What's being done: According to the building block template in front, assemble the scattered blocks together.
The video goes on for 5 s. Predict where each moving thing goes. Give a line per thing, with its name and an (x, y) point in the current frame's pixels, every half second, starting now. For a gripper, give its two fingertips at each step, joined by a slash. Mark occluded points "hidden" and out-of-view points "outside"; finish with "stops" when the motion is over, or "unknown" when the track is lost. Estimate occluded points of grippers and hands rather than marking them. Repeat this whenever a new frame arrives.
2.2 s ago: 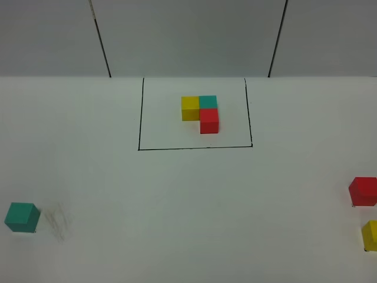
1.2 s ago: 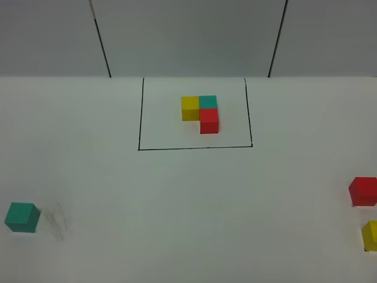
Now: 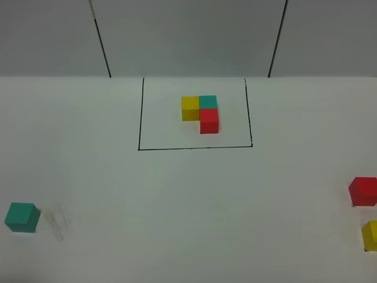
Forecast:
teal cube: (22, 218) (22, 218) (22, 218) (22, 218) (22, 218) (22, 218) (22, 218) (52, 203) (108, 176) (164, 148) (204, 174)
left gripper: outside outside outside (0, 218)/(9, 201) (1, 223)/(26, 208) (2, 223)/(29, 212) (4, 223)/(33, 216) (37, 211)/(62, 202) (99, 188)/(115, 171) (161, 164)/(168, 140) (204, 189)/(205, 165)

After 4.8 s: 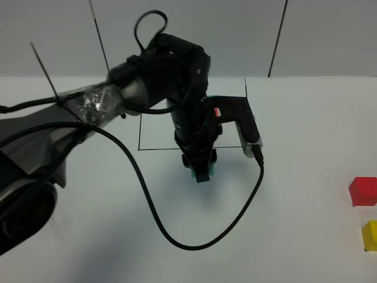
teal cube: (203, 165) (207, 187) (214, 184) stops
left gripper: (203, 180)/(204, 157) (207, 202)/(207, 178) (213, 202)/(214, 177) (217, 190)/(217, 168) (221, 179)/(220, 158) (224, 169)/(223, 150) outside outside outside outside outside

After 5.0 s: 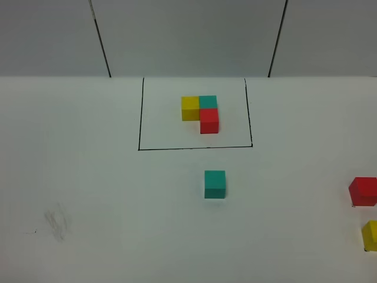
right gripper: outside outside outside outside outside outside outside outside (372, 219)/(376, 219) (362, 226)/(376, 226) (363, 233)/(376, 232)

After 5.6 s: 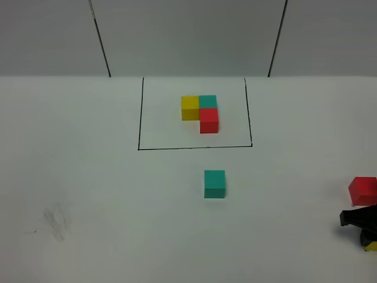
yellow cube: (375, 235) (373, 208) (322, 169) (252, 149) (199, 155) (184, 169) (184, 173) (187, 176) (191, 177) (192, 183) (192, 183)
right gripper: (364, 242)/(376, 238) (364, 216)/(376, 207) (319, 186)/(328, 164) (253, 171)/(256, 145) (206, 177)/(203, 151) (191, 191)/(189, 165) (190, 196)/(189, 169) (192, 198)/(191, 171) (196, 198)/(195, 172) (196, 202)/(196, 176) (195, 204)/(195, 178)

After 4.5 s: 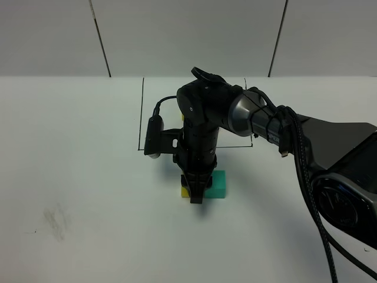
right gripper: (196, 202)/(196, 176) (195, 204)/(195, 178) (194, 200)/(195, 175) (192, 191)/(194, 169) (193, 182)/(199, 162) (228, 161)/(260, 136) (311, 170)/(353, 164) (354, 169)/(376, 168) (351, 182)/(376, 182) (343, 194)/(376, 193) (345, 197)/(376, 196)

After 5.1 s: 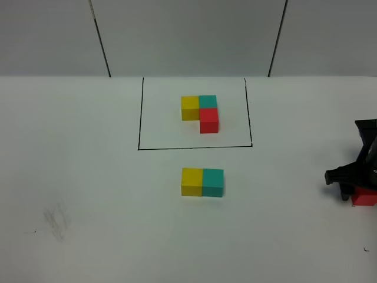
red cube: (365, 191) (370, 184) (335, 186) (289, 199) (265, 213) (243, 223) (230, 222) (220, 217) (209, 212) (209, 207) (209, 202)
right gripper: (346, 198)/(376, 197) (355, 190)/(376, 188) (321, 190)/(345, 187) (274, 204)/(304, 201) (250, 218)/(281, 216) (228, 228)/(259, 228) (215, 226)/(245, 226) (205, 221)/(234, 222) (195, 217)/(223, 217) (196, 211)/(223, 211) (196, 207)/(223, 207)

